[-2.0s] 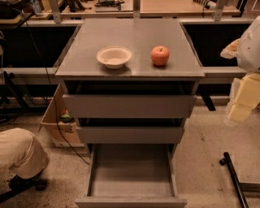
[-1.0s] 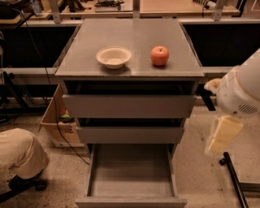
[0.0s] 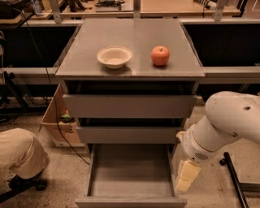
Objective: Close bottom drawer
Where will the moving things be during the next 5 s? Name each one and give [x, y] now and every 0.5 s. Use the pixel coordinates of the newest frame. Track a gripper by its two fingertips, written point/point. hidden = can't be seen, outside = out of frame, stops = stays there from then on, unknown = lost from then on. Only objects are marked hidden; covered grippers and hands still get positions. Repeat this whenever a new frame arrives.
gray drawer: [132, 174] [132, 174] [132, 174] [132, 174] [132, 174] [132, 174] [132, 174] [132, 174] [132, 174] [131, 172] [131, 165]
robot gripper: [177, 135]/[179, 191] [171, 146]/[171, 199] [160, 160]/[159, 206] [149, 167]/[149, 206] [138, 175]/[142, 206] [138, 175]/[141, 206] [139, 174]/[137, 206] [140, 178]/[137, 206] [135, 178]/[133, 206] [131, 178]/[129, 202] [128, 176]/[127, 190]

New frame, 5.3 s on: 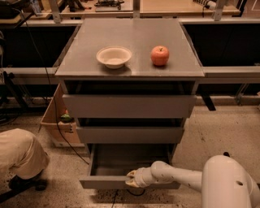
robot gripper: [127, 175]/[126, 182] [125, 171]/[124, 182] [126, 160]/[123, 186] [129, 173]/[128, 182] [130, 177]/[130, 182] [131, 178]/[131, 182] [132, 179]/[131, 183] [132, 178]/[131, 183] [132, 178]/[131, 182] [131, 175]/[130, 183] [130, 168]/[129, 187]

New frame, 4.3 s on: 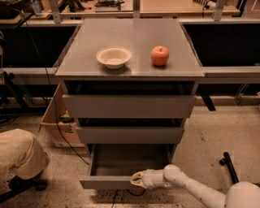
robot gripper: [131, 178]/[130, 182] [130, 171]/[129, 186] [130, 157]/[130, 191] [128, 160]/[129, 184] [132, 174]/[132, 178] [134, 175]/[134, 179] [136, 177]/[135, 180] [136, 178]/[136, 181] [134, 178]/[133, 181] [130, 177]/[129, 180] [129, 180]/[128, 183]

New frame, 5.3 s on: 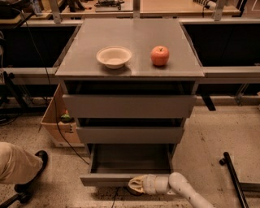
gray drawer: [131, 158] [131, 158] [131, 158] [131, 158] [131, 156] [131, 152] [130, 150] [130, 150] [130, 149] [130, 147] [131, 145]
robot gripper: [129, 182]/[129, 185] [131, 187]/[131, 190] [129, 186]/[129, 188] [127, 183]/[127, 185] [124, 179]/[124, 182] [124, 175]/[124, 178] [119, 171]/[119, 174] [119, 172]/[119, 175] [119, 169]/[119, 172] [119, 166]/[118, 169] [116, 162]/[116, 165]

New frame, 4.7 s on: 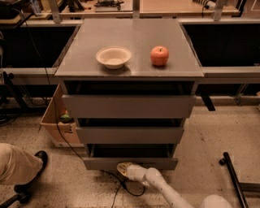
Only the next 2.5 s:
gray drawer: [130, 147] [131, 145] [131, 143] [131, 142] stops
robot gripper: [118, 165]/[117, 168] [115, 161]/[115, 164] [113, 159]/[112, 161] [111, 157]/[110, 159] [109, 155]/[108, 158] [125, 159]/[124, 162]

